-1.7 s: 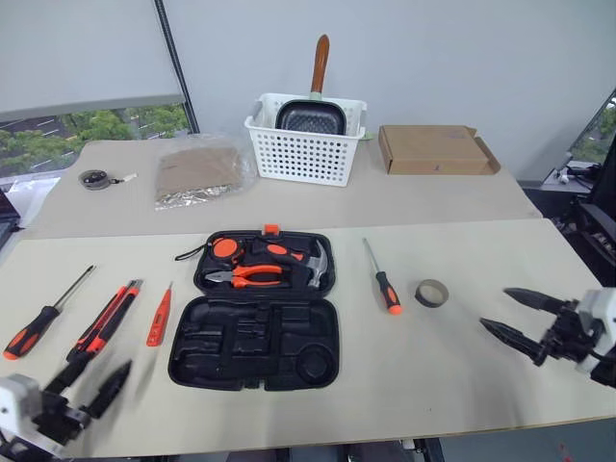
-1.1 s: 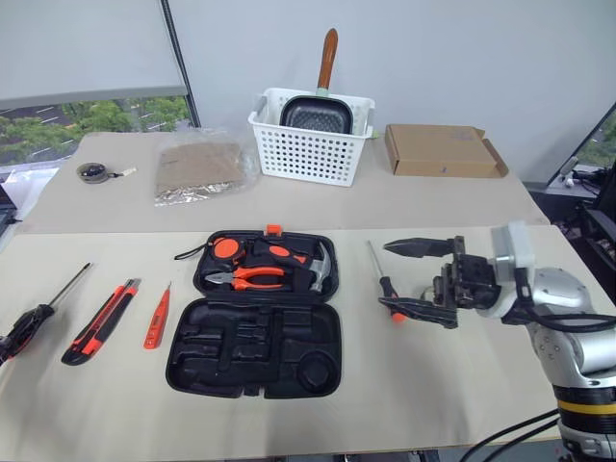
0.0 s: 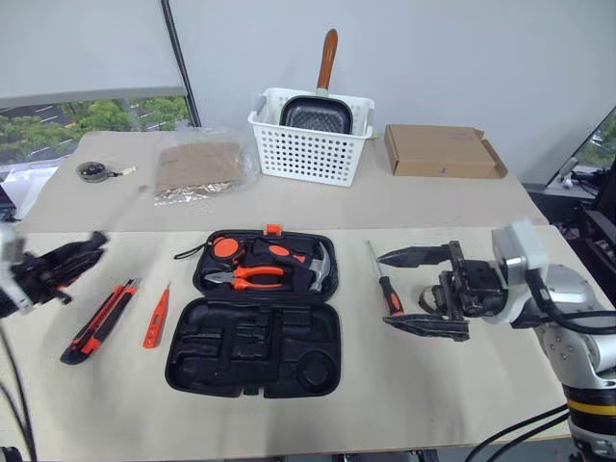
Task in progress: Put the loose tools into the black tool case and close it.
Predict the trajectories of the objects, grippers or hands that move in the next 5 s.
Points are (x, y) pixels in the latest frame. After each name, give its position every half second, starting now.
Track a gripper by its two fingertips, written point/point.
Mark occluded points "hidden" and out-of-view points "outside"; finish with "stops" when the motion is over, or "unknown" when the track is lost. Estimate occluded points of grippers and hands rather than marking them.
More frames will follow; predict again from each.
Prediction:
black and orange screwdriver: (92, 247) (247, 287) (251, 307) (251, 309) (251, 306) stops
orange and black tape measure: (226, 250) (221, 251) (223, 251) (227, 247) (231, 242) (234, 240) (234, 241) stops
left gripper: (99, 234)/(106, 250) (241, 283)/(243, 295) (241, 299)/(241, 314) (239, 301)/(238, 317) (249, 270)/(252, 304) (258, 269)/(258, 296) (263, 286)/(260, 296) (264, 281)/(264, 288) (266, 275)/(269, 281) (269, 294)/(268, 300) (265, 291)/(266, 297)
right gripper: (376, 260)/(382, 319) (392, 276)/(388, 328) (400, 275)/(393, 326) (400, 274)/(391, 325) (399, 274)/(390, 325) (397, 274)/(388, 325) (396, 274)/(387, 325) (398, 277)/(387, 327) (400, 280)/(388, 329) (400, 281)/(388, 330) (398, 269)/(377, 309)

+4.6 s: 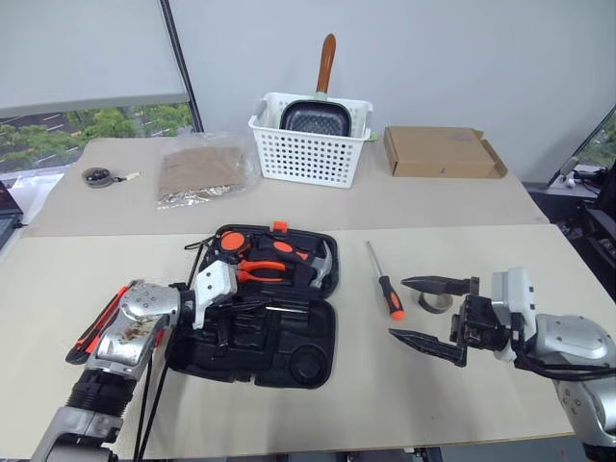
black tool case: (259, 306) (254, 305) (254, 308) (252, 307) (247, 309) (249, 308) (252, 309) (248, 309) stops
black and orange screwdriver: (252, 306) (247, 304) (246, 307) (244, 307) (240, 309) (243, 307) (244, 310) (241, 310) stops
black and orange screwdriver: (385, 284) (381, 283) (382, 283) (376, 282) (306, 264) (272, 308) (274, 322) (271, 326) stops
orange voltage tester: (160, 319) (155, 319) (153, 321) (150, 321) stops
orange and black utility knife: (104, 322) (100, 323) (97, 326) (95, 327) (90, 331) (93, 328) (95, 327) (92, 329) stops
roll of black tape: (435, 299) (430, 296) hidden hidden hidden hidden hidden hidden hidden hidden (421, 295)
orange and black tape measure: (232, 243) (229, 243) (227, 244) (225, 244) (220, 245) (223, 244) (225, 245) (221, 246) stops
orange pliers: (248, 270) (244, 270) (244, 271) (242, 271) (238, 273) (240, 272) (243, 274) (239, 274) stops
left gripper: (269, 298)/(268, 305) (264, 290)/(266, 295) (248, 275)/(252, 301) (244, 291)/(239, 347) (212, 278)/(221, 325) (179, 300)/(195, 348) (176, 298)/(190, 345) (163, 300)/(183, 338) (149, 301)/(176, 331) (134, 302)/(169, 323) (152, 301)/(178, 312)
right gripper: (400, 281)/(388, 330) (398, 266)/(374, 303) (383, 281)/(361, 294) (381, 280)/(372, 291) (310, 263)/(313, 277) (292, 298)/(288, 317) (292, 311)/(287, 332) (293, 293)/(290, 321) (294, 278)/(291, 303) (295, 263)/(292, 286) (315, 247)/(315, 295)

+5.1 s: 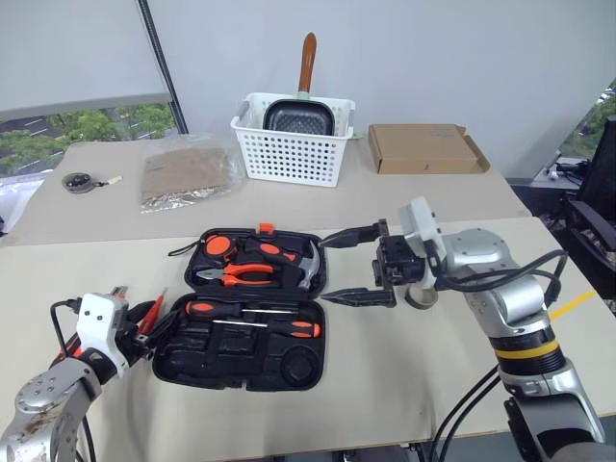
black tool case: (244, 309) (244, 300) (263, 287) (278, 280) (281, 279) (275, 280) stops
black and orange screwdriver: (238, 309) (237, 301) (255, 290) (271, 283) (272, 281) (265, 282) stops
black and orange screwdriver: (269, 326) (268, 315) (285, 299) (301, 290) (303, 288) (296, 289) stops
orange voltage tester: (146, 323) (147, 322) (159, 317) (165, 313) (160, 316) (154, 319) (153, 315) (155, 296) (231, 298) (243, 305) (248, 305)
orange and black utility knife: (89, 331) (90, 329) (100, 322) (105, 318) (101, 321) (94, 326) stops
roll of black tape: (421, 295) (420, 294) (431, 298) (436, 300) (434, 300) (427, 297) stops
orange and black tape measure: (218, 247) (214, 242) (224, 234) (233, 231) (231, 231) (225, 233) stops
orange pliers: (235, 275) (232, 268) (245, 258) (257, 252) (256, 251) (250, 252) stops
claw hammer: (287, 256) (282, 249) (290, 237) (299, 230) (298, 228) (291, 228) stops
left gripper: (156, 300)/(180, 310) (170, 299)/(177, 300) (189, 288)/(196, 288) (214, 279)/(222, 281) (213, 274)/(228, 277) (160, 277)/(201, 280) (139, 308)/(177, 308) (154, 290)/(168, 290) (229, 295)/(234, 307) (238, 299)/(242, 314) (243, 299)/(246, 315)
right gripper: (319, 244)/(320, 296) (319, 237)/(320, 290) (322, 236)/(323, 289) (326, 239)/(326, 290) (326, 243)/(325, 291) (324, 242)/(323, 292) (319, 241)/(319, 291) (320, 241)/(321, 292) (342, 250)/(341, 298) stops

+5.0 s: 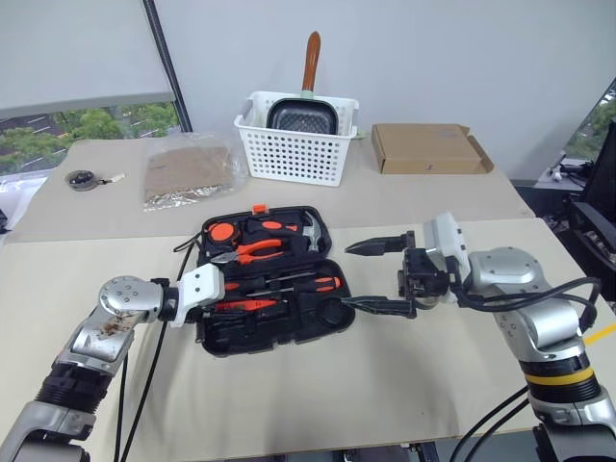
black and orange screwdriver: (263, 282) (261, 282) (261, 281) (261, 281) (259, 283) (263, 281) (261, 281) (260, 281) (259, 280) (260, 277) (263, 269)
black and orange screwdriver: (295, 289) (293, 289) (293, 288) (293, 288) (291, 289) (295, 288) (293, 288) (292, 287) (291, 287) (292, 284) (292, 276)
orange voltage tester: (248, 305) (243, 307) (244, 307) (244, 306) (240, 308) (244, 307) (243, 307) (242, 307) (241, 306) (242, 303) (245, 291)
orange and black utility knife: (90, 329) (89, 330) (89, 330) (89, 330) (86, 331) (90, 328) (90, 326) (145, 325) (214, 330) (255, 329) (256, 316)
left gripper: (243, 299)/(246, 315) (239, 251)/(254, 291) (258, 293)/(260, 301) (255, 289)/(256, 295) (207, 252)/(216, 259) (74, 281)/(121, 287) (76, 322)/(109, 329) (136, 323)/(155, 333) (206, 324)/(216, 343) (248, 322)/(253, 346) (247, 308)/(251, 333)
right gripper: (344, 250)/(340, 300) (343, 252)/(339, 301) (340, 252)/(336, 301) (340, 251)/(336, 301) (335, 246)/(330, 297) (319, 233)/(316, 286) (320, 237)/(321, 288) (334, 243)/(334, 293) (350, 252)/(349, 301) (359, 255)/(357, 305) (357, 252)/(354, 302)

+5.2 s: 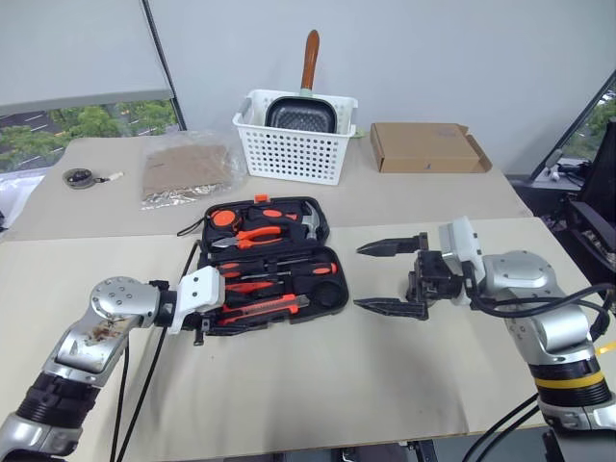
roll of black tape: (423, 295) (422, 294) (420, 294) (421, 294) (423, 295) (423, 296) (424, 296) (424, 296) (425, 294) (390, 281) (345, 281)
left gripper: (246, 302)/(250, 328) (250, 296)/(254, 320) (250, 294)/(254, 316) (258, 276)/(260, 309) (270, 256)/(276, 290) (278, 281)/(281, 297) (284, 293)/(287, 302) (287, 275)/(291, 306) (290, 269)/(293, 315) (277, 270)/(280, 319) (253, 272)/(261, 319)
right gripper: (356, 250)/(353, 301) (356, 250)/(352, 300) (356, 250)/(351, 300) (356, 253)/(351, 303) (356, 253)/(351, 303) (356, 253)/(351, 303) (365, 255)/(359, 304) (403, 267)/(391, 307) (420, 286)/(410, 305) (388, 285)/(381, 292) (343, 285)/(337, 294)

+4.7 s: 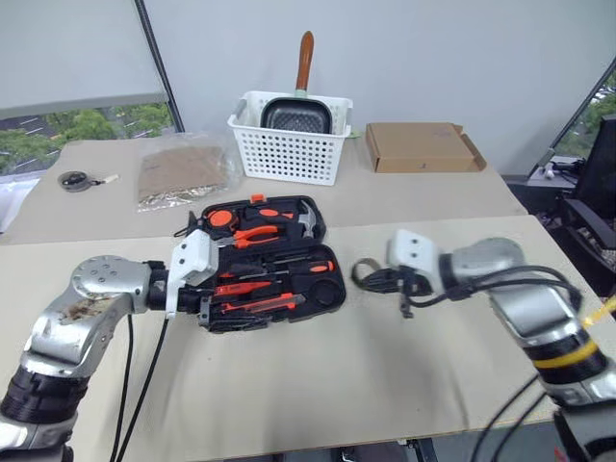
black tool case: (268, 264) (271, 263) (269, 263) (267, 263) (261, 265) (260, 265) (264, 265) (278, 277) (291, 290) (298, 299) (294, 305)
black and orange screwdriver: (261, 265) (265, 264) (262, 264) (259, 264) (252, 266) (251, 267) (255, 269) (268, 280) (280, 293) (287, 302) (285, 306)
black and orange screwdriver: (291, 270) (294, 270) (291, 270) (289, 270) (284, 271) (283, 272) (287, 273) (300, 289) (312, 307) (319, 319) (315, 325)
orange voltage tester: (242, 288) (245, 287) (243, 287) (240, 286) (234, 289) (233, 291) (237, 293) (249, 304) (257, 316) (261, 324) (257, 327)
orange and black utility knife: (256, 307) (260, 307) (257, 307) (255, 307) (250, 310) (249, 311) (254, 313) (264, 327) (270, 343) (272, 353) (266, 357)
roll of black tape: (367, 273) (330, 287) (327, 291) (324, 291) (319, 292) (319, 293) (323, 294) (335, 315) (345, 341) (350, 358) (343, 368)
orange and black tape measure: (220, 219) (225, 218) (223, 219) (220, 219) (212, 220) (210, 221) (213, 220) (230, 227) (250, 233) (262, 237) (263, 239)
orange pliers: (244, 238) (248, 237) (246, 237) (243, 236) (237, 238) (236, 239) (239, 241) (255, 250) (271, 260) (281, 267) (281, 271)
claw hammer: (285, 216) (290, 215) (287, 215) (284, 215) (278, 215) (276, 215) (279, 214) (298, 226) (319, 239) (331, 248) (333, 254)
left gripper: (268, 269)/(272, 319) (243, 273)/(253, 319) (238, 268)/(249, 311) (189, 234)/(214, 250) (192, 232)/(207, 240) (199, 235)/(207, 242) (199, 233)/(205, 242) (213, 237)/(218, 246) (229, 242)/(233, 250) (239, 245)/(242, 253) (239, 246)/(242, 254)
right gripper: (365, 277)/(358, 285) (329, 290)/(323, 300) (328, 269)/(325, 307) (336, 230)/(316, 249) (316, 223)/(304, 230) (310, 223)/(306, 228) (319, 221)/(314, 227) (337, 228)/(332, 234) (357, 235)/(353, 241) (368, 241)/(364, 248) (368, 246)/(364, 254)

